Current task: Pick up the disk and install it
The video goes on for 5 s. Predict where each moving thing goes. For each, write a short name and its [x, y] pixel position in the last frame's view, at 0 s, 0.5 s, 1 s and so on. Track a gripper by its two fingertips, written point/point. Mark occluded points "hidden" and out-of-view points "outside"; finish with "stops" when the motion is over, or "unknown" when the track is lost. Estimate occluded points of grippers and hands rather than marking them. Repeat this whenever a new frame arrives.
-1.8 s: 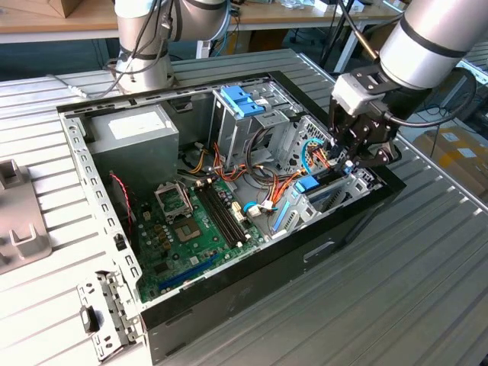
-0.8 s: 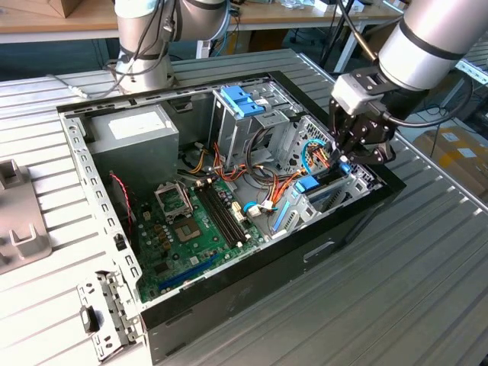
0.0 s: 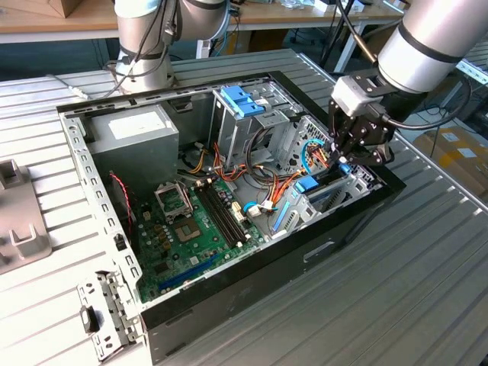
gripper: [334, 164]/[335, 164] [338, 160]/[338, 160] [343, 156]/[344, 156] [350, 149]/[351, 149] [354, 146]/[354, 146] [354, 146]/[354, 146] [354, 146]/[354, 146] [353, 144]/[356, 148] [349, 140]/[359, 152] [344, 138]/[353, 151] [336, 140]/[346, 152]

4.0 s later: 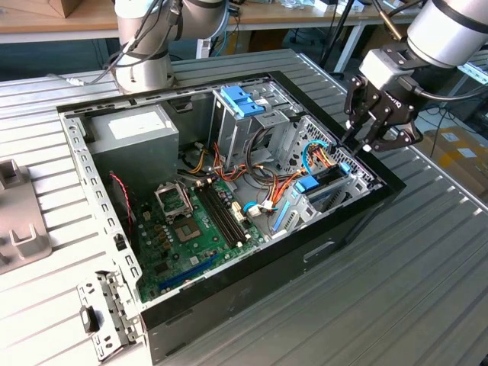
gripper: [349, 140]/[359, 152] [344, 138]/[353, 151] [336, 140]/[346, 152] [333, 143]/[342, 155] [334, 144]/[341, 154] [336, 148]/[338, 151] [336, 148]/[338, 151] [335, 151]/[337, 154] [334, 157]/[336, 160] [334, 161]/[336, 164] [333, 164]/[335, 167]

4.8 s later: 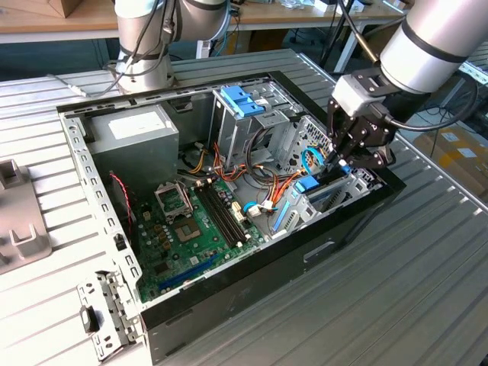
gripper: [333, 163]/[336, 166] [333, 165]/[335, 168] [331, 166]/[333, 169] [331, 166]/[334, 169] [333, 165]/[335, 168] [334, 164]/[336, 167] [333, 164]/[336, 167] [332, 161]/[338, 168] [334, 155]/[339, 161] [339, 157]/[339, 157] [342, 154]/[343, 155]

